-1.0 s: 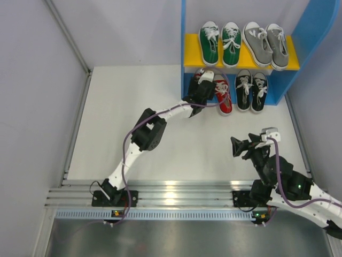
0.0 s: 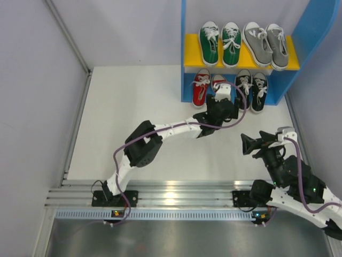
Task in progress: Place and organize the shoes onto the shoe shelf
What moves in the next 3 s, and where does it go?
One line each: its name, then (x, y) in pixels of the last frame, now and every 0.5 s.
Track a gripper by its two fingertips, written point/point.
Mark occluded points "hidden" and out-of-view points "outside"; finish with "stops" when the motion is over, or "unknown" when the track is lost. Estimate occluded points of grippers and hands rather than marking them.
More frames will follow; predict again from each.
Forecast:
robot's left gripper: (218, 103)/(236, 106) (221, 106)/(238, 108) (225, 105)/(229, 105) (223, 102)/(223, 103) (213, 98)/(219, 99) (202, 104)/(220, 108) (178, 115)/(197, 123)
robot's right gripper: (242, 133)/(259, 131) (244, 134)/(260, 132) (244, 134)/(260, 132) (244, 134)/(260, 132) (244, 134)/(261, 132) (244, 135)/(260, 132) (220, 137)/(238, 128)

